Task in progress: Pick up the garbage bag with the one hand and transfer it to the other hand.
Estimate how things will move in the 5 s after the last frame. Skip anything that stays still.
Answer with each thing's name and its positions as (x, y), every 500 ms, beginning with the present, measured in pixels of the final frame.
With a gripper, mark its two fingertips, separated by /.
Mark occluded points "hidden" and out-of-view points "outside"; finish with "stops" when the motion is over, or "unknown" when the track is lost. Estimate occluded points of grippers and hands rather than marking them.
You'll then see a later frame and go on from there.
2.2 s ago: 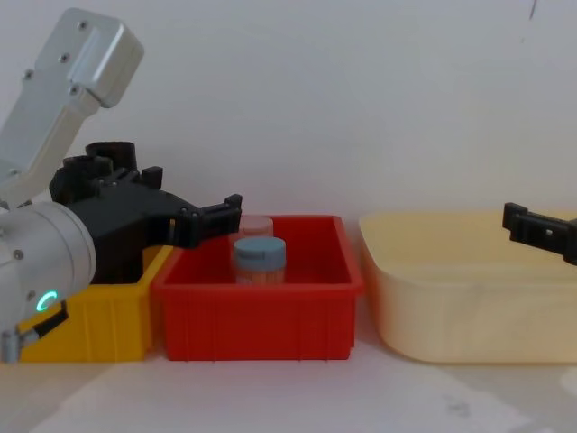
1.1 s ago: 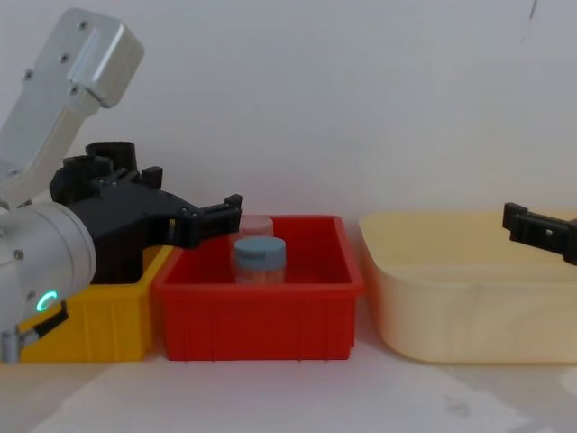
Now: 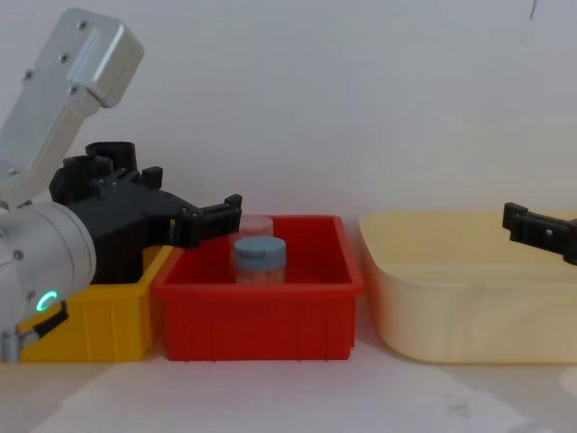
left gripper: (236, 213)/(155, 180) (236, 213)/(155, 180) (250, 198)/(171, 166) (205, 177)/(123, 147) (85, 150)/(35, 130) (35, 150)/(1, 137) (49, 170)/(4, 157) (63, 189)/(6, 177) (84, 192)/(29, 181) (109, 184)/(64, 175) (138, 181)/(98, 172)
right gripper: (508, 219)/(575, 215) (508, 219)/(575, 215) (480, 207)/(561, 199) (440, 159)/(519, 153) (392, 136)/(459, 132) (361, 136)/(420, 131) (344, 139)/(401, 133) (328, 143)/(382, 135) (322, 142)/(376, 135) (323, 138)/(380, 132) (321, 149)/(380, 143)

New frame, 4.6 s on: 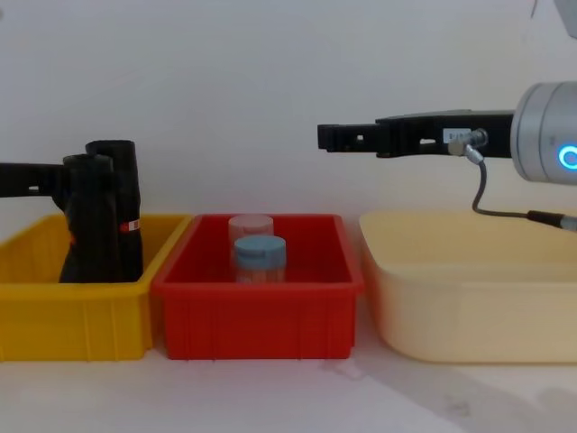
left gripper: (114, 182)/(71, 173) (144, 180)/(105, 171) (151, 180)/(110, 170) (152, 180)/(111, 170) (153, 180)/(111, 170) (153, 180)/(112, 170) (153, 180)/(112, 170) (153, 180)/(112, 170) (153, 180)/(112, 170) (152, 180)/(112, 170) (143, 179)/(119, 171)
right gripper: (323, 137)/(380, 132) (320, 152)/(380, 146) (274, 161)/(339, 152) (230, 187)/(292, 174) (225, 208)/(285, 193) (221, 229)/(278, 212) (224, 243)/(279, 227) (223, 251)/(269, 238) (224, 254)/(247, 245) (228, 254)/(234, 248) (228, 254)/(234, 248)

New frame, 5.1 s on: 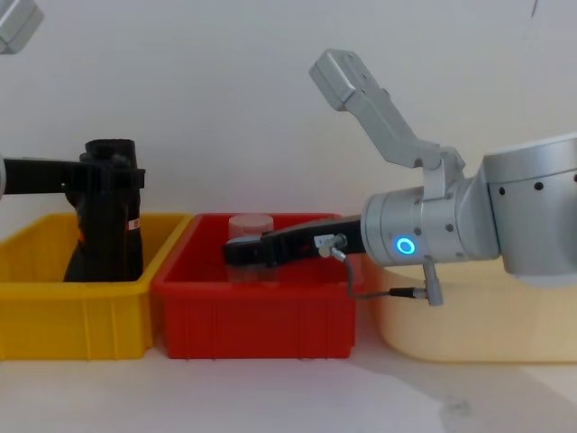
black garbage bag roll: (99, 242) (100, 241) (101, 240) (103, 224) (105, 198) (153, 108) (241, 80) (338, 68) (402, 72) (427, 76) (433, 77)
toothpick jar with blue lid: (253, 284) (254, 283) (254, 282) (255, 261) (255, 227) (320, 154) (407, 135) (499, 129) (546, 143) (559, 252) (562, 279)
left gripper: (141, 179)/(121, 171) (135, 178)/(122, 172) (130, 177)/(122, 172) (129, 160)/(123, 155) (132, 131)/(124, 127) (174, 35)/(167, 37) (265, 9)/(257, 12) (366, 2)/(358, 4) (435, 2)/(425, 7) (462, 6)/(451, 10) (470, 7)/(458, 11)
right gripper: (228, 254)/(234, 248) (228, 253)/(234, 247) (229, 252)/(234, 246) (230, 229)/(235, 224) (231, 192)/(237, 188) (299, 120)/(305, 116) (387, 99)/(392, 97) (481, 92)/(483, 90) (529, 108)/(530, 106) (539, 121)/(550, 121) (508, 101)/(549, 95)

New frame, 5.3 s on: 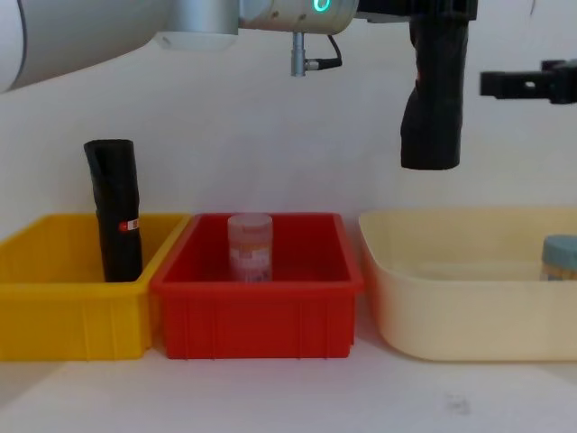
black garbage bag roll: (435, 78) (436, 78) (436, 78) (436, 78) (436, 78) (438, 78) (439, 77) (439, 77) (439, 77) (467, 58) (521, 32)
left gripper: (472, 7)/(461, 12) (474, 8)/(463, 13) (474, 8)/(463, 13) (474, 8)/(463, 13) (474, 8)/(463, 13) (474, 8)/(463, 13) (477, 7)/(461, 13) (481, 6)/(458, 14) (496, 5)/(447, 18) (496, 5)/(447, 14) (496, 5)/(447, 11)
right gripper: (484, 84)/(546, 73) (439, 69)/(502, 52) (427, 77)/(490, 61) (415, 85)/(478, 70) (406, 78)/(463, 68) (407, 74)/(440, 68) (410, 73)/(426, 69) (411, 72)/(422, 69) (411, 72)/(422, 69) (439, 55)/(448, 53) (493, 28)/(499, 26)

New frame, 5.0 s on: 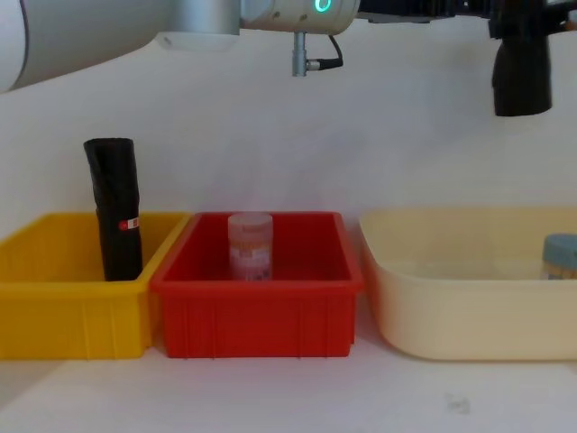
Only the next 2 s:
black garbage bag roll: (521, 32) (526, 32) (506, 168) (480, 260) (456, 269)
right gripper: (493, 28)/(499, 26) (496, 23)/(502, 21) (475, 39)/(508, 31) (462, 51)/(514, 38) (459, 56)/(511, 42)

